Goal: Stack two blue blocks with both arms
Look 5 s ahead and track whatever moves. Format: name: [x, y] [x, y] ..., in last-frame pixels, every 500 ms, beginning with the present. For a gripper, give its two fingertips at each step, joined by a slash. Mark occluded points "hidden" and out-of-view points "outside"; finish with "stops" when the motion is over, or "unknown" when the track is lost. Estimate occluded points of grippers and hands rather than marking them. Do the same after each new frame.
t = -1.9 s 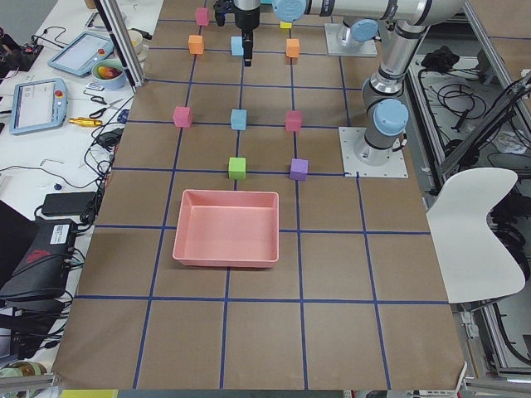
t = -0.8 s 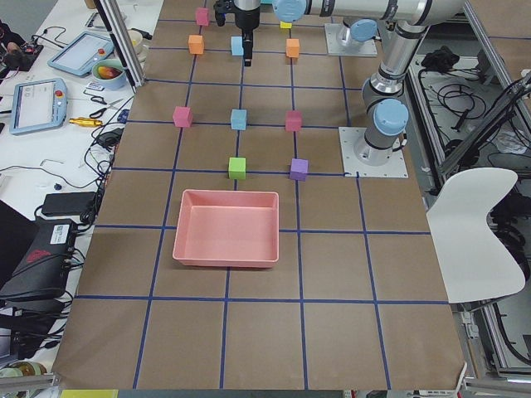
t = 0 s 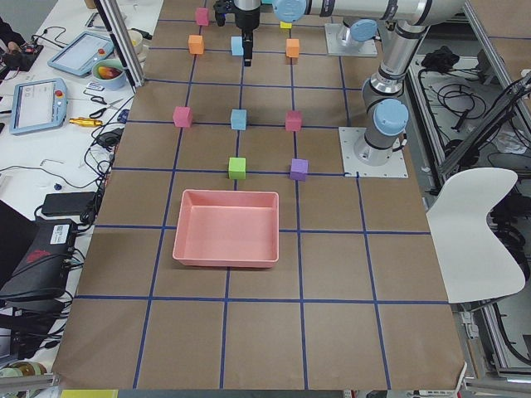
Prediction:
light blue block: [237, 46] [237, 46] [237, 46] [238, 45] [239, 44] [240, 42] [249, 53] [260, 69] [266, 76] hidden hidden
left gripper: [247, 66]/[247, 59] [247, 66]/[247, 59] [247, 66]/[247, 59] [247, 66]/[247, 59] [247, 66]/[247, 59] [247, 66]/[247, 59] [243, 72]/[243, 64] [238, 78]/[238, 71] [232, 92]/[232, 84] [231, 106]/[231, 98] [231, 120]/[231, 111]
right gripper: outside outside outside [238, 45]/[238, 40] [239, 45]/[239, 39] [240, 44]/[240, 38] [249, 56]/[248, 50] [261, 72]/[259, 65] [267, 80]/[265, 72] [266, 76]/[264, 69] [263, 69]/[261, 62]

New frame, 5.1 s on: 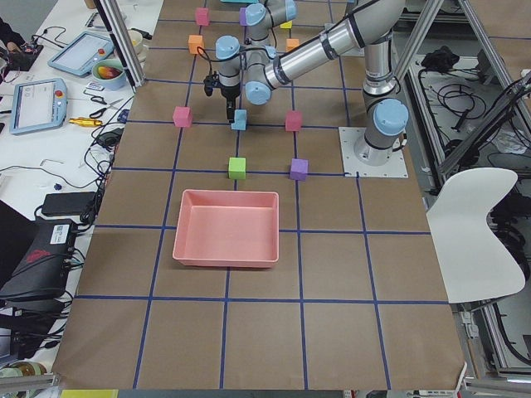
light blue block: [239, 119] [238, 119] [237, 118] [245, 101] [255, 80] [264, 70] stops
left gripper: [231, 123]/[231, 114] [233, 122]/[233, 113] [236, 120]/[236, 113] [245, 103]/[245, 96] [255, 82]/[255, 75] [264, 71]/[264, 65] [265, 70]/[265, 63] [262, 67]/[263, 60] [260, 65]/[260, 57] [258, 62]/[258, 55] [256, 61]/[257, 53]
right gripper: [262, 68]/[261, 61] [260, 59]/[258, 52] [257, 49]/[256, 43] outside outside outside outside outside outside outside outside

